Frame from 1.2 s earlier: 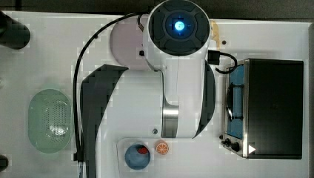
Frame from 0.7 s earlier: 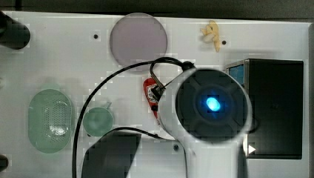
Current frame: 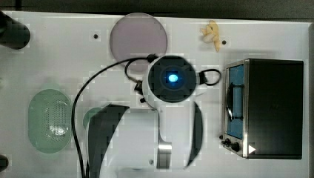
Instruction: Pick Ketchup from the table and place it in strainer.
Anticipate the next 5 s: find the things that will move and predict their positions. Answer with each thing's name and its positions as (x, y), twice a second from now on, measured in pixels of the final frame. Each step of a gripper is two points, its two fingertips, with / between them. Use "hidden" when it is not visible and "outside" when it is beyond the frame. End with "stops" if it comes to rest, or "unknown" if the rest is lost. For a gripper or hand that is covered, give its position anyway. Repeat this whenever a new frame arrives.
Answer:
red ketchup bottle: hidden (154, 97) (154, 97) hidden hidden hidden hidden hidden hidden hidden (50, 112)
gripper: (174, 105)/(147, 93) (173, 99)/(148, 99) (171, 96)/(149, 100) (166, 102)/(146, 106) (164, 98)/(146, 102) (163, 98)/(149, 101) (170, 101)/(155, 104) (177, 92)/(158, 95) (133, 100)/(113, 101) (75, 109)/(57, 112) (52, 114)/(34, 115)

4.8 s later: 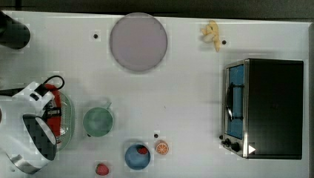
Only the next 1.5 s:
red ketchup bottle: (51, 112) (48, 113) (54, 113) (58, 113)
gripper: (55, 112)/(37, 114) (50, 112)/(32, 111) (62, 118)/(38, 116) (60, 110)/(35, 106)

